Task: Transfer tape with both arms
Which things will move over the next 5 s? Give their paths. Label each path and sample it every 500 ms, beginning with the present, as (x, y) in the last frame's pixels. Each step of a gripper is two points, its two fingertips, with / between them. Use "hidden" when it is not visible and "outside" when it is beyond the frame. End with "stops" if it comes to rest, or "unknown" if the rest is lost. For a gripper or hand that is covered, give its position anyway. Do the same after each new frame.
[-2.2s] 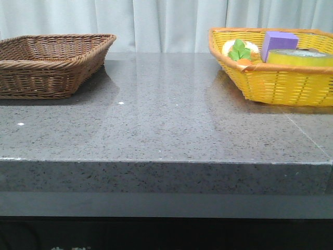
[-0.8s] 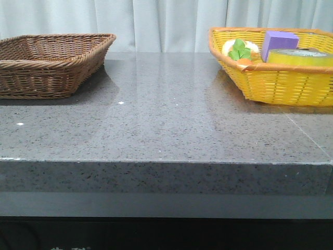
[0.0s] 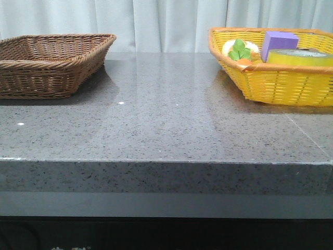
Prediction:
yellow tape roll: (301, 66) (301, 66) (301, 66) (301, 66) (301, 66) (301, 66) (302, 64) (289, 38) (244, 5) (156, 37) (149, 78)
robot's right gripper: outside outside outside outside outside (316, 47)/outside (319, 71)/(331, 72) (325, 33)/outside outside (173, 37)/(185, 36) (168, 81)/(179, 78)

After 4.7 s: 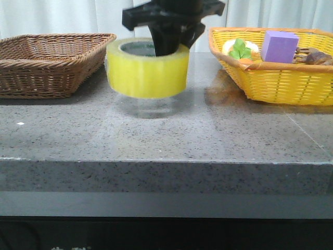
yellow tape roll: (148, 68) (149, 86) (150, 92) (150, 92) (150, 92) (150, 92) (150, 92) (150, 92) (150, 92) (145, 76) (135, 41)
robot's left gripper: outside outside outside outside outside outside (144, 39)/(170, 48) (155, 85)/(179, 96) (157, 94)/(178, 105) (164, 97)/(171, 100) (164, 72)/(171, 75)
robot's right gripper: (168, 65)/(179, 63) (163, 82)/(179, 77) (157, 2)/(182, 3) outside outside outside stops

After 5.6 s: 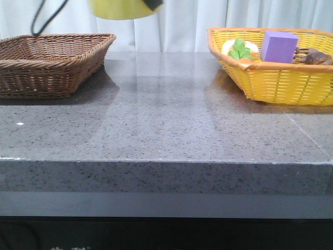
yellow tape roll: (124, 2) (71, 5) (19, 9) (24, 49) (24, 58) stops
robot's left gripper: outside/(141, 1) outside (32, 10)/(40, 10) (43, 53)/(51, 53) (43, 59)/(52, 59) (40, 58)/(53, 59) (33, 56)/(60, 56) (28, 7)/(56, 8) outside outside outside

